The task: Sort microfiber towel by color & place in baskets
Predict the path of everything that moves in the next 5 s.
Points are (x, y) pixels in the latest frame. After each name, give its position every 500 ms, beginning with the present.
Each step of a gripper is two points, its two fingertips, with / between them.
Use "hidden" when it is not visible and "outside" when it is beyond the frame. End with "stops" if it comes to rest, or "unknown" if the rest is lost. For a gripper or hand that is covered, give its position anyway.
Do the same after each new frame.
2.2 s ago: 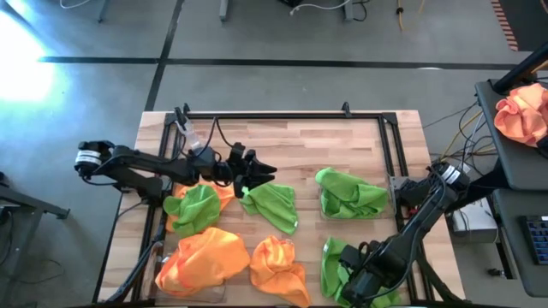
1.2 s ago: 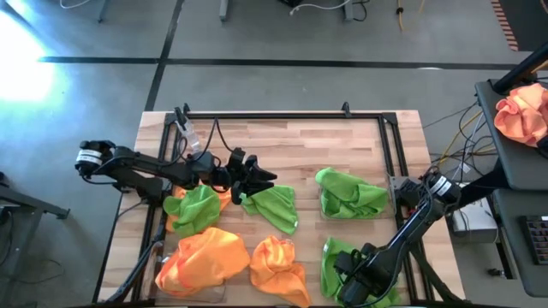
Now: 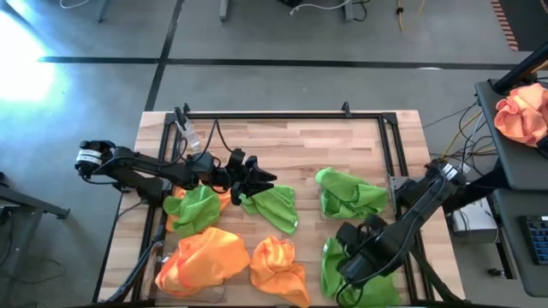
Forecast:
green microfiber towel: (343, 266) (339, 249) (335, 232) (332, 215) (331, 198) (334, 201) (337, 205) stops
robot's left gripper: (277, 179)/(274, 186) (277, 179)/(274, 185) (277, 178)/(274, 185) (277, 175)/(274, 182) (276, 162)/(275, 169) stops
robot's right gripper: (354, 245)/(354, 245) (340, 226)/(340, 226) (330, 210)/(330, 210) (333, 182)/(333, 182) (346, 166)/(346, 166) (364, 164)/(364, 164) (373, 181)/(373, 181) (381, 193)/(381, 193) (382, 196)/(382, 196) (378, 198)/(382, 195) (362, 198)/(366, 195)

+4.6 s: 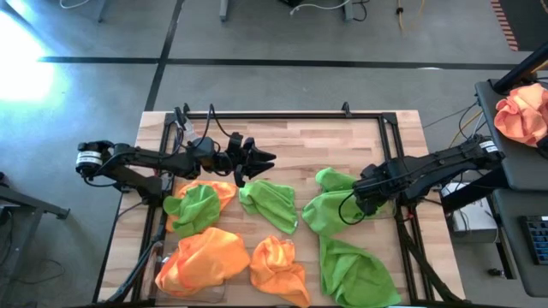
robot's left gripper: (276, 157)/(275, 164) (276, 159)/(274, 166) (276, 160)/(274, 167) (276, 162)/(274, 169) (276, 177)/(273, 184) (275, 190)/(271, 197) stops
robot's right gripper: (376, 199)/(380, 196) (359, 195)/(363, 192) (357, 203)/(361, 200) (356, 238)/(359, 233) (363, 263)/(365, 259) (363, 264)/(365, 259) (358, 259)/(360, 255) (360, 253)/(361, 250) (361, 252)/(363, 247) (360, 254)/(362, 247) (364, 246)/(367, 240)

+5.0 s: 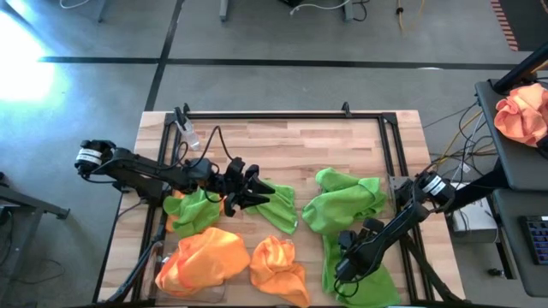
green microfiber towel: (356, 273) (356, 273) (356, 272) (354, 270) (353, 260) (349, 249) stops
robot's right gripper: (364, 246)/(367, 240) (365, 244)/(366, 242) (367, 245)/(367, 245) (363, 242)/(363, 242) (362, 234)/(362, 234) (357, 216)/(357, 216) (358, 216)/(358, 216) (357, 232)/(359, 229) (355, 234)/(359, 227) (359, 228)/(363, 222) (357, 224)/(362, 218)

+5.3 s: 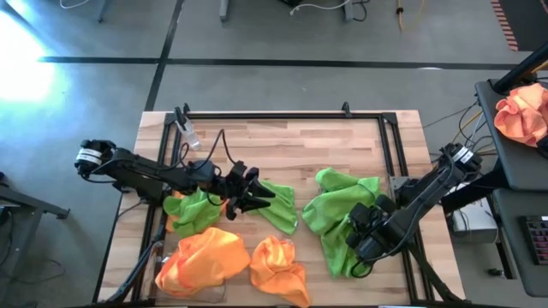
green microfiber towel: (348, 246) (348, 246) (347, 246) (346, 246) (344, 244) (342, 237) (342, 229) (345, 219) (349, 205) (354, 201) (355, 202)
robot's left gripper: (275, 197)/(271, 205) (275, 198)/(271, 206) (275, 198)/(271, 206) (275, 199)/(271, 205) (276, 188)/(275, 193) stops
robot's right gripper: (359, 223)/(363, 217) (360, 223)/(365, 218) (362, 221)/(362, 221) (359, 224)/(359, 224) (350, 228)/(350, 227) (349, 216)/(349, 216) (346, 209)/(346, 208) (348, 197)/(348, 196) (342, 176)/(342, 175) (345, 170)/(346, 170) (361, 189)/(361, 189)

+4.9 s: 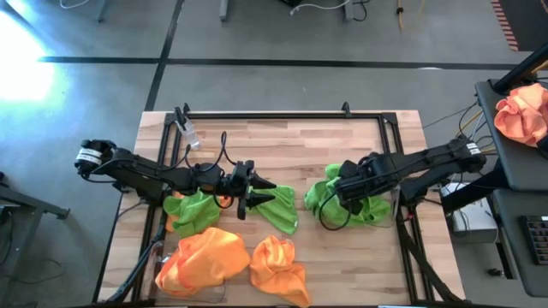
robot's left gripper: (276, 187)/(276, 197) (276, 187)/(276, 196) (277, 186)/(276, 195) (276, 186)/(276, 195) (276, 186)/(276, 195) (276, 186)/(276, 194) (276, 190)/(275, 197) (270, 198)/(265, 206) (247, 178)/(242, 188) (233, 178)/(231, 188) (227, 172)/(225, 183)
robot's right gripper: (356, 185)/(357, 185) (370, 197)/(370, 197) (369, 200)/(370, 198) (361, 202)/(366, 196) (350, 194)/(355, 188) (323, 196)/(328, 190) (304, 205)/(308, 198) (280, 205)/(283, 199) (272, 191)/(276, 185) (269, 185)/(274, 180) (273, 183)/(277, 178)

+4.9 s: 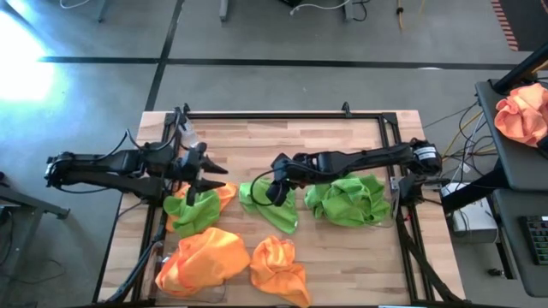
green microfiber towel: (271, 204) (271, 204) (271, 204) (271, 204) (272, 204) (274, 205) (274, 205) (273, 204) (270, 194) (279, 184) (290, 173)
robot's right gripper: (272, 183)/(277, 178) (267, 197)/(271, 192) (255, 197)/(258, 191) (253, 195)/(255, 189) (254, 193)/(256, 188) (260, 196)/(262, 191) (261, 197)/(263, 191) (262, 194)/(262, 194) (261, 178)/(261, 178) (280, 166)/(280, 166) (299, 153)/(299, 153)

